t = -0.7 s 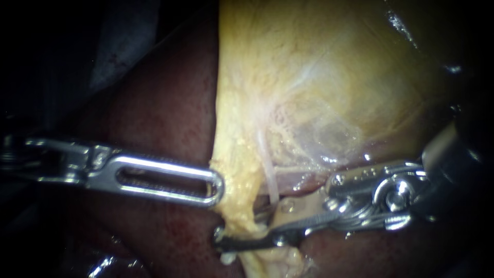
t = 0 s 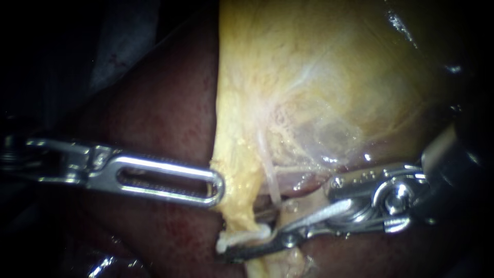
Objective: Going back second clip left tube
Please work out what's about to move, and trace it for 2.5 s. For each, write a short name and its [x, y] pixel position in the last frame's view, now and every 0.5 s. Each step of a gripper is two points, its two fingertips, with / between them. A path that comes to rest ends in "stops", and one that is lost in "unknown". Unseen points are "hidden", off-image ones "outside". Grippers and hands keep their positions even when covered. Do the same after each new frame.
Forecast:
white surgical clip: [243, 237] [244, 236] [245, 236] [245, 235] [256, 233] [264, 234]
thick yellow tube (cystic duct): [240, 207] [241, 206] [241, 206] [242, 205] [257, 204] [270, 204]
left gripper: [223, 189]/[219, 185] [224, 188]/[220, 184] [226, 186]/[221, 183] [227, 185]/[222, 182] [249, 178]/[245, 175] [266, 177]/[261, 175]
right gripper: [230, 219]/[218, 257] [272, 190]/[266, 232] [315, 161]/[313, 208] [357, 132]/[360, 183] [363, 129]/[366, 180] [364, 131]/[366, 181]

